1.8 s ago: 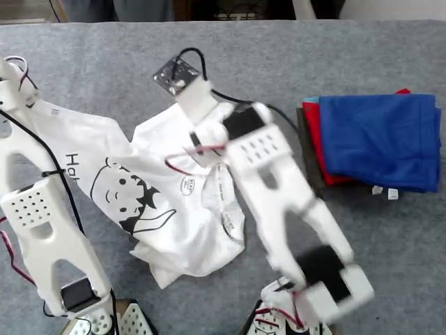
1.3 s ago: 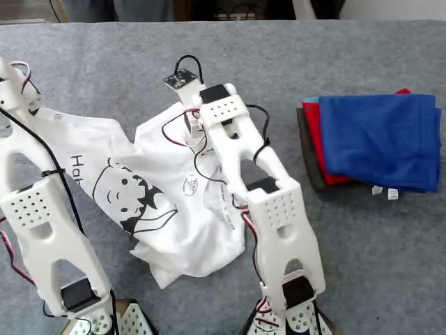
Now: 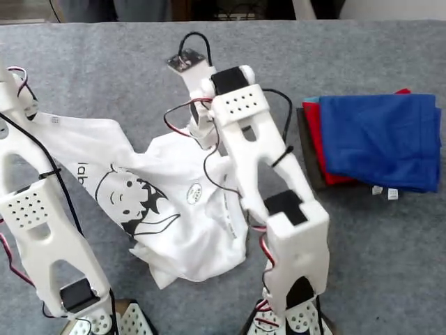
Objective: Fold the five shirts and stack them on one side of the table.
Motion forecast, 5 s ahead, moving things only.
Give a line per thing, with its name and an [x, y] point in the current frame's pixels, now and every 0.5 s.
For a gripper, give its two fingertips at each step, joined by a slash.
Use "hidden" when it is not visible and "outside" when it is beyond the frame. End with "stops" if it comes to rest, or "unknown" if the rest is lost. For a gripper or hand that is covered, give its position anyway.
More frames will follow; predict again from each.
white printed T-shirt: [153, 190] [153, 190] [153, 190] [154, 191] [154, 191] [155, 190] [153, 163] [203, 80] [237, 171] [193, 143] [168, 126]
left gripper: [34, 124]/[30, 126] [34, 124]/[30, 126] [34, 124]/[30, 126] [38, 129]/[34, 131] [38, 129]/[34, 131] [38, 129]/[34, 131] [45, 74]/[40, 77] [25, 40]/[19, 46] outside outside [58, 66]/[52, 69]
right gripper: [204, 151]/[216, 145] [194, 145]/[208, 140] [193, 143]/[207, 139] [192, 144]/[205, 140] [194, 143]/[200, 141] [199, 140]/[204, 137] [211, 91]/[217, 89] [326, 3]/[337, 2] outside outside [224, 8]/[231, 6]

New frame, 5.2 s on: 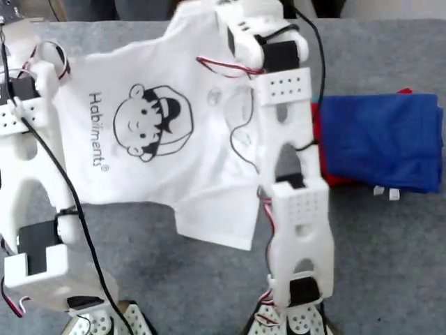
white printed T-shirt: [169, 126] [180, 161] [177, 161] [173, 166] [171, 169] [171, 151] [219, 142] [209, 177] [177, 148] [172, 142] [176, 157]
left gripper: [67, 68]/[61, 70] [94, 136]/[89, 138] [90, 161]/[85, 162] [82, 170]/[77, 171] [73, 164]/[68, 166] [47, 120]/[42, 123] [10, 159]/[7, 164] [7, 178]/[2, 183] [40, 112]/[34, 116] [55, 103]/[50, 106] [67, 139]/[61, 141]
right gripper: [223, 10]/[229, 8] [238, 88]/[244, 86] [249, 133]/[255, 131] [258, 183]/[263, 181] [262, 193]/[268, 191] [284, 116]/[291, 112] [393, 27]/[403, 26] [329, 8]/[338, 5] [242, 6]/[249, 3] [238, 28]/[244, 26] [247, 88]/[253, 86]

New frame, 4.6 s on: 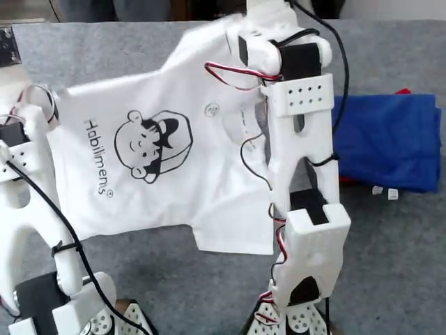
white printed T-shirt: [173, 143] [176, 161] [180, 178] [181, 187] [181, 189] stops
left gripper: [57, 105]/[52, 108] [69, 147]/[64, 149] [81, 189]/[76, 191] [82, 212]/[77, 214] [82, 218]/[77, 221] [88, 226]/[76, 227] [64, 200]/[49, 203] [64, 167]/[49, 172] [99, 162]/[84, 165] [87, 163]/[73, 165] [81, 165]/[69, 167]
right gripper: [241, 33]/[247, 31] [249, 102]/[255, 99] [256, 170]/[262, 167] [266, 218]/[272, 215] [272, 236]/[277, 234] [274, 242]/[282, 239] [275, 228]/[286, 225] [268, 192]/[281, 188] [250, 156]/[264, 152] [238, 148]/[252, 144] [236, 145]/[245, 142]

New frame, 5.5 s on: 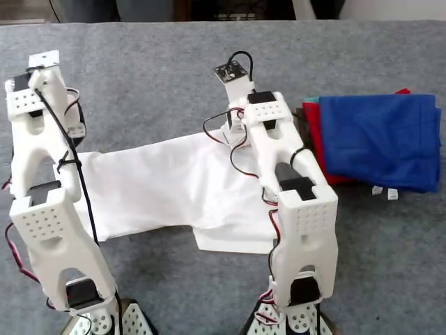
left gripper: [82, 151]/[70, 155] [82, 163]/[77, 165] [63, 168]/[59, 171] [56, 167]/[49, 171] [59, 162]/[46, 167] [81, 177]/[71, 179] [94, 185]/[85, 187] stops
right gripper: [238, 144]/[243, 142] [238, 144]/[243, 142] [235, 143]/[240, 141] [234, 138]/[243, 135] [236, 131]/[249, 126] [238, 166]/[251, 161] [217, 200]/[231, 193] [211, 206]/[224, 198] [206, 238]/[215, 231] [222, 219]/[229, 214] [244, 166]/[250, 163]

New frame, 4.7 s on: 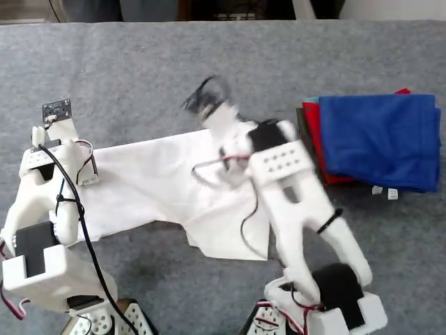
white printed T-shirt: [175, 187] [175, 185] [176, 184] [176, 184] [176, 184] [176, 184] [176, 184] [175, 183] [171, 179] [165, 176] [163, 175]
right gripper: [235, 192]/[241, 188] [250, 148]/[256, 146] [254, 137]/[264, 133] [266, 152]/[279, 146] [263, 185]/[275, 179] [244, 224]/[257, 216] [225, 263]/[239, 253] [227, 243]/[234, 238] [225, 213]/[231, 209] [217, 183]/[223, 179] [213, 163]/[218, 159]

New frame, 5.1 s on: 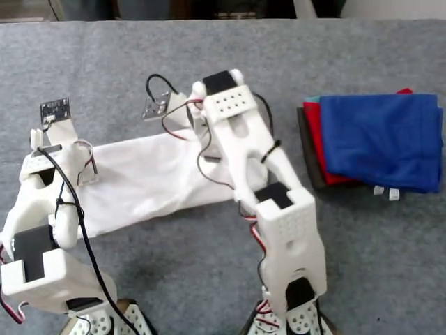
white printed T-shirt: [162, 174] [162, 174] [162, 174] [159, 174] [158, 174] [158, 174] [156, 174] [156, 174] [149, 178] [86, 190] [94, 188]
left gripper: [96, 185]/[87, 187] [96, 185]/[87, 187] [96, 185]/[87, 187] [96, 185]/[87, 187] [91, 180]/[81, 183] [81, 173]/[71, 176] [60, 190]/[43, 200] [68, 204]/[44, 217] [60, 211]/[54, 214] outside [24, 188]/[18, 193]
right gripper: [212, 159]/[217, 156] [207, 173]/[213, 169] [203, 186]/[208, 182] [194, 177]/[204, 171] [189, 168]/[202, 162] [188, 161]/[202, 154] [195, 156]/[209, 150] [197, 156]/[210, 149] [197, 156]/[210, 149] [213, 143]/[226, 137] [248, 115]/[261, 110]

